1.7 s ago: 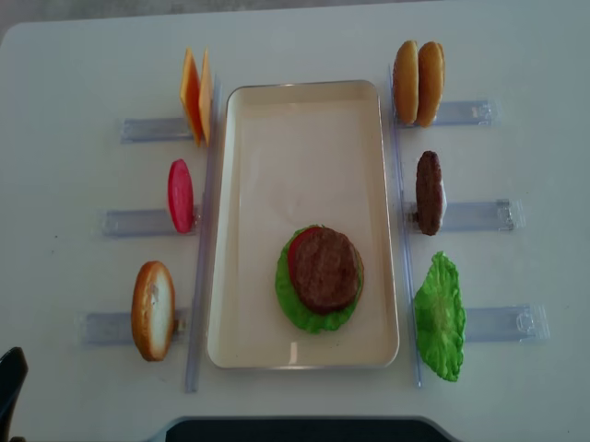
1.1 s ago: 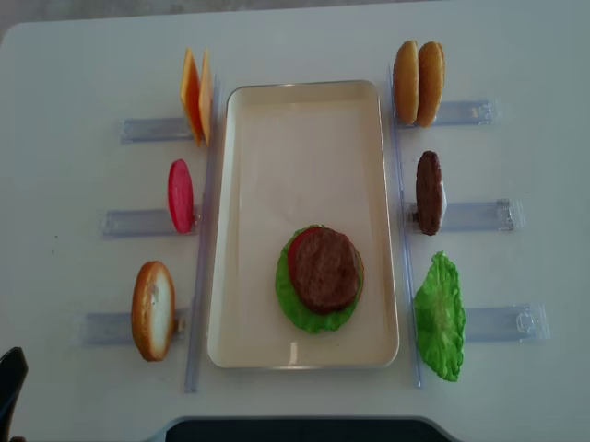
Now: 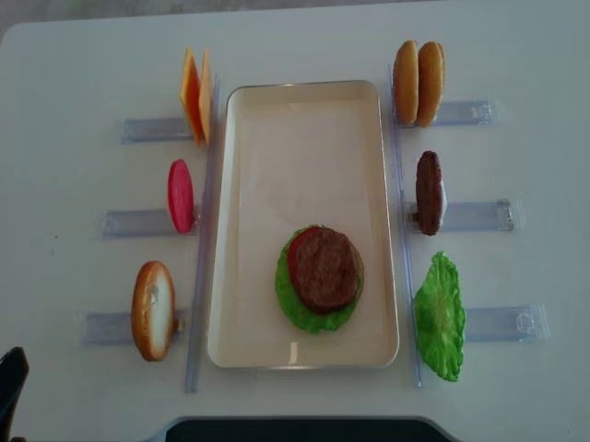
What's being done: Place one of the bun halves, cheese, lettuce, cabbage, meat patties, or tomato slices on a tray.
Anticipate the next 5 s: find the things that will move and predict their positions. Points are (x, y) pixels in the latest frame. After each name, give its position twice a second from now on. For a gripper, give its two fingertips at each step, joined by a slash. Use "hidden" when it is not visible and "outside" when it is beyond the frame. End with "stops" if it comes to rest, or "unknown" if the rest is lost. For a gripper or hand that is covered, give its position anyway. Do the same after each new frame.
robot's left gripper: outside/(28, 333) outside/(44, 331) outside/(1, 253) outside outside outside/(31, 51) (42, 58)/(89, 47) (146, 52)/(191, 39) (169, 70)/(213, 56) (170, 88)/(212, 76) (176, 94)/(217, 82)

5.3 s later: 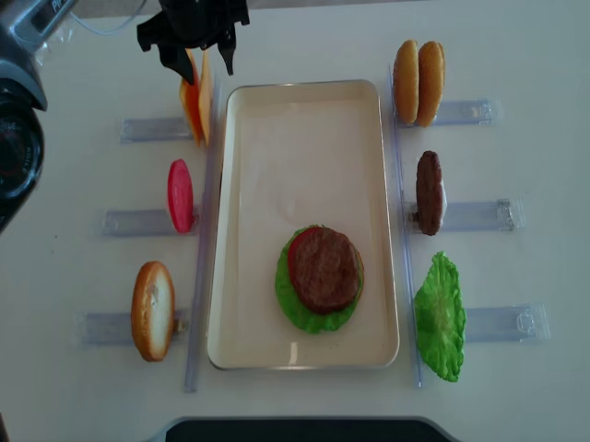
orange cheese slice: (205, 97) (205, 97) (204, 97) (204, 98) (203, 95) (201, 52) (198, 10) (165, 59) (126, 126) (89, 191) (160, 203)
robot's left gripper: (182, 89)/(222, 77) (181, 93)/(221, 82) (182, 100)/(222, 89) (185, 104)/(202, 101) (190, 102)/(192, 102) (199, 63)/(202, 63) outside outside (109, 118)/(112, 117) (66, 203)/(70, 202) (161, 215)/(164, 214)

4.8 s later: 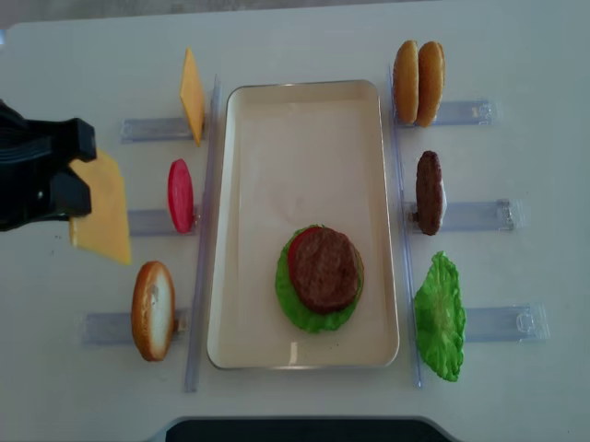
orange cheese slice: (99, 202) (227, 204) (294, 201) (322, 199) (340, 202) (340, 213) (330, 234) (321, 254) stops
robot's left gripper: (87, 212)/(90, 211) (251, 202)/(254, 201) (303, 189)/(305, 188) (344, 178)/(346, 177) (349, 178)/(351, 176) (338, 212)/(340, 211) (325, 244)/(327, 243) (326, 253)/(328, 252) (326, 264)/(328, 263) (334, 253)/(336, 251) (328, 252)/(330, 250)

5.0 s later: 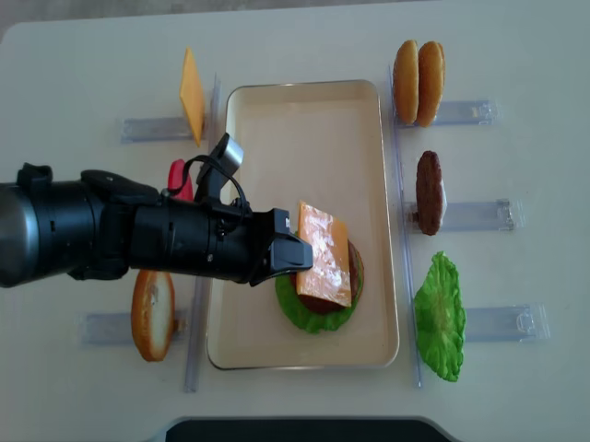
orange cheese slice: (324, 254) (322, 253) (319, 258) (316, 263) (313, 268) stops
robot's left gripper: (328, 252)/(330, 250) (326, 251)/(328, 249) (322, 253)/(331, 247) (313, 267)/(337, 246) (302, 277)/(332, 248) (296, 273)/(326, 243) (281, 286)/(314, 257) (278, 313)/(315, 290) (254, 266)/(292, 246) (173, 113)/(218, 98) (83, 86)/(136, 86)

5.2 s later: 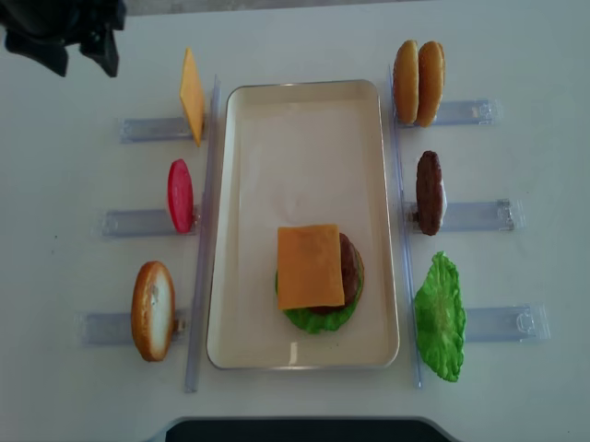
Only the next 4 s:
robot's left gripper: (19, 90)/(73, 85) outside outside outside outside outside/(20, 358) outside/(36, 362) outside/(29, 338) outside/(26, 337)

